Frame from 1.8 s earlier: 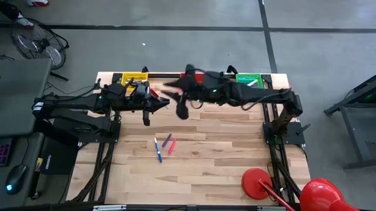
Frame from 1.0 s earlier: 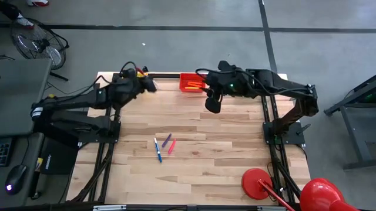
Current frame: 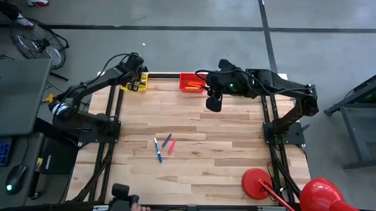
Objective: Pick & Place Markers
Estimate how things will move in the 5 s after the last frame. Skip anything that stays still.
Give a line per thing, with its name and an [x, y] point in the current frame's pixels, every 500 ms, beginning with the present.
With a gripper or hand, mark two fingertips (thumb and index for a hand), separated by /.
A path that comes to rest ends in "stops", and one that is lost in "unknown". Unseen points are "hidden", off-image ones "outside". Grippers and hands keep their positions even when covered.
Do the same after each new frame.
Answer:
human hand on the left: [135, 204]/[144, 207] [133, 194]/[144, 196] [137, 192]/[147, 196] [137, 191]/[147, 194] [137, 190]/[147, 194] [138, 192]/[147, 196] [138, 190]/[147, 195] [140, 188]/[148, 195] [144, 191]/[150, 199] [147, 192]/[153, 201] [147, 194]/[153, 203]
robot's left gripper: [140, 72]/[140, 71] [139, 77]/[139, 76] [140, 82]/[140, 81] [142, 82]/[142, 80] [142, 78]/[142, 77] [143, 79]/[143, 78] [144, 77]/[144, 75] [143, 78]/[145, 71] [152, 64]/[154, 58] [153, 68]/[154, 63] [154, 71]/[155, 68]

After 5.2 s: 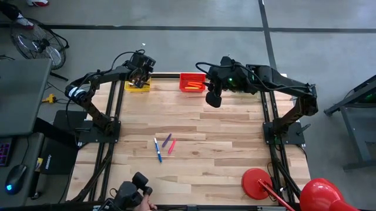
human hand on the left: [147, 195]/[153, 205] [145, 196]/[152, 206] [144, 197]/[149, 207] [142, 201]/[145, 209] outside outside outside outside outside outside outside
robot's left gripper: [151, 73]/[153, 70] [151, 73]/[153, 71] [149, 72]/[151, 69] [151, 67]/[153, 65] [149, 77]/[152, 76] [147, 100]/[150, 100] [147, 120]/[151, 120] [148, 136]/[153, 137] [151, 144]/[161, 145] [153, 147]/[160, 148] [154, 154]/[159, 154]
robot's right gripper: [203, 83]/[205, 78] [203, 83]/[205, 78] [203, 84]/[205, 79] [203, 84]/[205, 79] [204, 86]/[205, 81] [202, 90]/[204, 85] [203, 94]/[204, 89] stops

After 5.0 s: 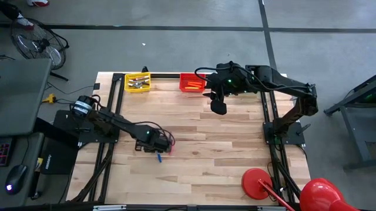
blue and white marker: [158, 150] [157, 151] [156, 149] [155, 142] [154, 119] [153, 99] hidden hidden hidden hidden hidden
human hand on the left: outside outside outside outside outside outside [112, 204]/[108, 199] [113, 196]/[109, 189] [113, 194]/[110, 187] [114, 190]/[111, 183] [115, 183]/[112, 175]
robot's left gripper: [154, 154]/[159, 154] [155, 154]/[157, 154] [156, 153]/[157, 153] [156, 143]/[156, 143] [153, 124]/[154, 124] [150, 87]/[151, 88] [137, 73]/[137, 74] [138, 75]/[138, 75] [138, 75]/[138, 76] [138, 73]/[138, 73] [141, 65]/[141, 66]
robot's right gripper: [203, 95]/[204, 90] [203, 95]/[204, 90] [203, 95]/[204, 90] [203, 95]/[204, 90] [204, 95]/[205, 90] [205, 91]/[206, 86] [205, 90]/[207, 85] stops

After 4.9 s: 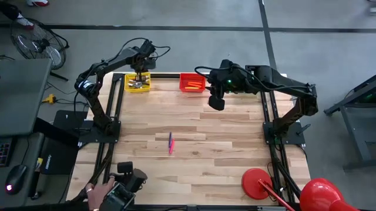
human hand on the left: [115, 184]/[112, 177] [113, 176]/[110, 169] [101, 181]/[95, 178] [100, 182]/[95, 177] [100, 182]/[95, 177] [103, 180]/[99, 175] [107, 179]/[104, 173] [116, 183]/[114, 176] [126, 191]/[125, 183] outside outside
robot's left gripper: [140, 67]/[140, 67] [141, 61]/[141, 62] [134, 67]/[134, 67] [133, 74]/[133, 74] [133, 76]/[133, 77] [135, 75]/[134, 77] [137, 72]/[136, 74] [146, 51]/[146, 53] [159, 55]/[160, 57] [164, 84]/[165, 86] [161, 103]/[163, 105]
robot's right gripper: [205, 88]/[207, 83] [205, 87]/[207, 83] [206, 85]/[208, 80] [206, 84]/[208, 79] [207, 83]/[208, 79] [207, 83]/[208, 79] [207, 83]/[208, 79] [206, 83]/[208, 78] [206, 84]/[208, 79] [213, 90]/[214, 85] [217, 106]/[216, 101]

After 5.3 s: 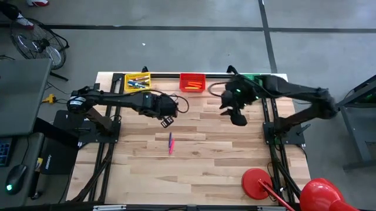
robot's left gripper: [161, 108]/[162, 109] [160, 115]/[161, 117] [162, 122]/[163, 124] [163, 123]/[165, 124] [163, 125]/[165, 126] [166, 132]/[168, 133] [170, 134]/[172, 135] [168, 133]/[175, 138] [168, 136]/[174, 140] stops
robot's right gripper: [220, 114]/[219, 109] [226, 123]/[226, 119] [235, 117]/[234, 114] [235, 118]/[234, 115] [234, 119]/[233, 116] [233, 122]/[232, 119] stops

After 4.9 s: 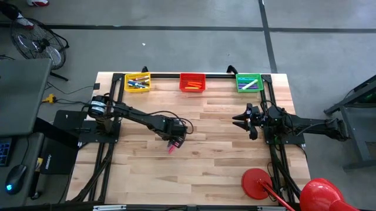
human hand on the left: outside outside outside outside outside outside outside [175, 202]/[173, 195] [181, 198]/[181, 190] [183, 196]/[183, 188] [183, 195]/[183, 188]
robot's left gripper: [167, 137]/[172, 140] [167, 141]/[171, 143] [167, 142]/[171, 144] [169, 143]/[170, 144] [174, 134]/[175, 135] [186, 109]/[186, 110] [186, 82]/[186, 84] [189, 70]/[189, 71] [194, 74]/[194, 75] [197, 76]/[197, 77] [193, 73]/[194, 74]

